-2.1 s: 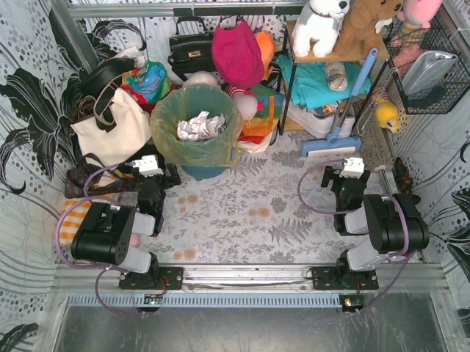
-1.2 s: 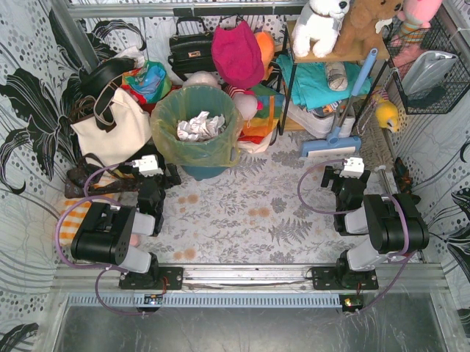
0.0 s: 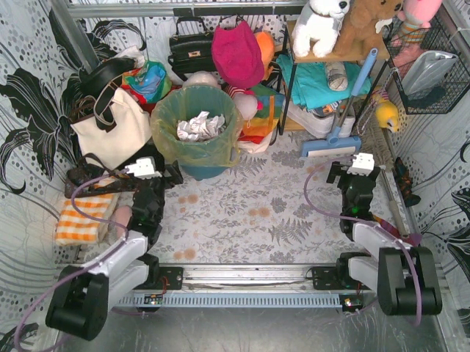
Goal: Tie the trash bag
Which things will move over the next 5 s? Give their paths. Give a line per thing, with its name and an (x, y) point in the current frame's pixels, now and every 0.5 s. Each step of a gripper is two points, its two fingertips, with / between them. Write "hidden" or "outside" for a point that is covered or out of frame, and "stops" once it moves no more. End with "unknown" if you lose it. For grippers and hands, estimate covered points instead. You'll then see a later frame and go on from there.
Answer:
robot's left gripper: (149, 162)/(175, 160) (134, 159)/(160, 152) (129, 146)/(154, 133) (136, 142)/(162, 130) (141, 121)/(169, 109) (138, 123)/(160, 114) (144, 119)/(161, 113) (147, 120)/(158, 116) (152, 119)/(157, 117) (155, 118)/(157, 118) (157, 119)/(158, 118)
robot's right gripper: (336, 164)/(362, 167) (328, 151)/(354, 155) (313, 145)/(330, 151) (278, 129)/(294, 134) (253, 106)/(269, 112) (239, 103)/(256, 106) (235, 105)/(249, 107) (232, 108)/(240, 109) (231, 111)/(237, 111) stops

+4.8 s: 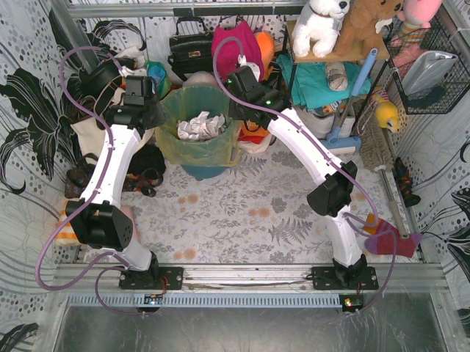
teal trash bin: (198, 132) (200, 133) (208, 145) (239, 171) (262, 191) (264, 190) (261, 185) (253, 185) stops
yellow trash bag with crumpled paper: (198, 126) (198, 127) (207, 143) (238, 171) (260, 192) (263, 190) (260, 185) (253, 183) stops
robot's left gripper: (156, 118)/(157, 118) (159, 121)/(160, 121) (168, 138)/(169, 138) (203, 169)/(204, 169) (224, 200)/(225, 200) (225, 200)/(227, 200) (218, 188)/(226, 189) (208, 178)/(228, 179) (203, 147)/(224, 146) (200, 154)/(218, 154) (202, 156)/(220, 156)
robot's right gripper: (234, 110)/(235, 110) (235, 111)/(235, 111) (246, 128)/(247, 128) (284, 161)/(285, 161) (305, 188)/(306, 188) (305, 186)/(307, 185) (290, 167)/(300, 166) (267, 157)/(293, 152) (303, 155)/(331, 157) (306, 206)/(326, 212) (291, 206)/(304, 212)

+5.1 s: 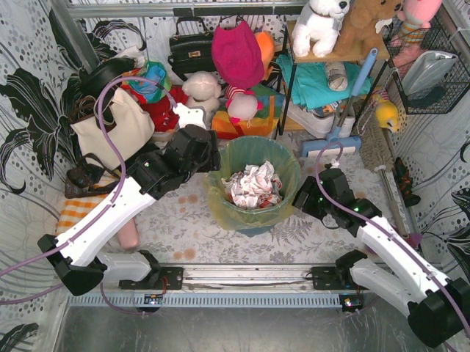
robot's left gripper: (202, 157)/(220, 157) (202, 157)/(220, 158) (182, 160)/(201, 158) (175, 197)/(192, 193) (194, 219)/(209, 214) (207, 215)/(221, 210) (210, 217)/(223, 213) (212, 210)/(224, 206) (215, 207)/(223, 204) (217, 206)/(217, 206) (208, 207)/(208, 207)
robot's right gripper: (290, 202)/(301, 208) (289, 197)/(296, 201) (287, 201)/(291, 203) (289, 205)/(289, 205) (288, 202)/(288, 202) (290, 203)/(290, 203) (290, 204)/(290, 204) (290, 204)/(290, 204) (290, 204)/(290, 204) (292, 201)/(292, 201) (301, 200)/(301, 200)

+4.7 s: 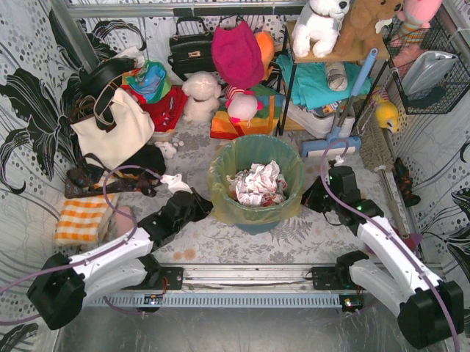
teal trash bin: (258, 183) (258, 189) (258, 194) (258, 196) (257, 198) (255, 197) (255, 193) (254, 188) (255, 186) stops
yellow trash bag with crumpled paper: (256, 180) (257, 185) (258, 188) (257, 189) (257, 189) (256, 188) (257, 183) (258, 178) (260, 174) (260, 171) (261, 168)
robot's left gripper: (213, 205)/(213, 205) (206, 204)/(206, 204) (201, 199)/(201, 199) (201, 195)/(201, 195) (206, 195)/(206, 195) (210, 179)/(210, 179) (220, 160)/(220, 160) (245, 164)/(245, 164) (254, 156)/(254, 156) (239, 130)/(239, 130) (217, 117)/(217, 117)
robot's right gripper: (297, 199)/(297, 199) (302, 201)/(302, 201) (311, 192)/(311, 192) (309, 192)/(309, 192) (306, 190)/(306, 190) (300, 176)/(300, 176) (288, 157)/(288, 157) (275, 164)/(275, 164) (269, 154)/(269, 154) (274, 129)/(274, 129) (294, 116)/(294, 116)

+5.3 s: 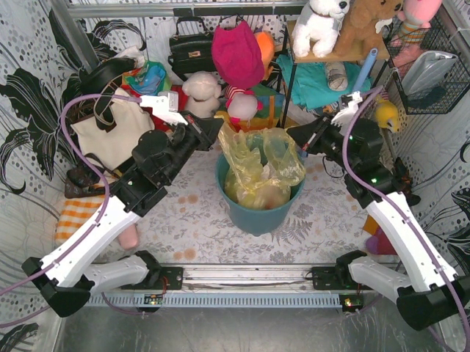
teal trash bin: (259, 186) (259, 186) (259, 186) (259, 186) (259, 186) (259, 185) (260, 183) (261, 181) (262, 179) (267, 169) (267, 169)
yellow trash bag with crumpled paper: (261, 166) (261, 166) (260, 163) (258, 163) (257, 160) (254, 152) (257, 150) (259, 148) (260, 142) stops
robot's left gripper: (222, 119)/(222, 119) (231, 117)/(231, 117) (234, 98)/(234, 98) (226, 124)/(226, 124) (220, 103)/(220, 103) (183, 89)/(183, 89) (215, 89)/(215, 89) (218, 88)/(218, 88) (233, 60)/(233, 60) (237, 88)/(237, 88) (224, 79)/(232, 82)
robot's right gripper: (288, 129)/(288, 129) (282, 126)/(282, 126) (283, 102)/(283, 102) (292, 127)/(292, 127) (292, 101)/(292, 101) (312, 91)/(312, 91) (309, 96)/(309, 96) (301, 88)/(301, 88) (293, 71)/(293, 71) (296, 99)/(296, 99) (296, 94)/(302, 91)

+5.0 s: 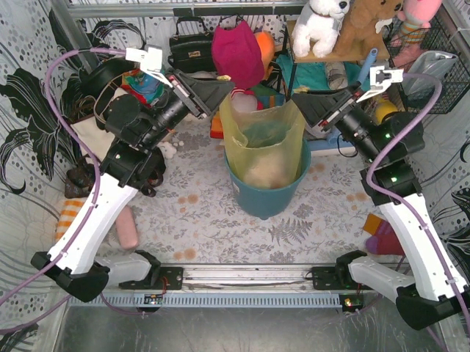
robot's left gripper: (225, 79)/(232, 82) (215, 86)/(228, 89) (211, 89)/(223, 90) (212, 82)/(223, 81) (220, 78)/(220, 78) (218, 81)/(218, 81) (220, 72)/(220, 72) (230, 75)/(230, 75) (214, 78)/(214, 78) (215, 72)/(215, 72) (207, 86)/(207, 86)
robot's right gripper: (295, 94)/(301, 91) (302, 97)/(314, 94) (300, 99)/(308, 98) (300, 95)/(306, 94) (304, 90)/(304, 90) (308, 95)/(308, 95) (310, 77)/(310, 77) (302, 87)/(302, 87) (296, 97)/(296, 97) (298, 77)/(298, 77) (284, 100)/(284, 100)

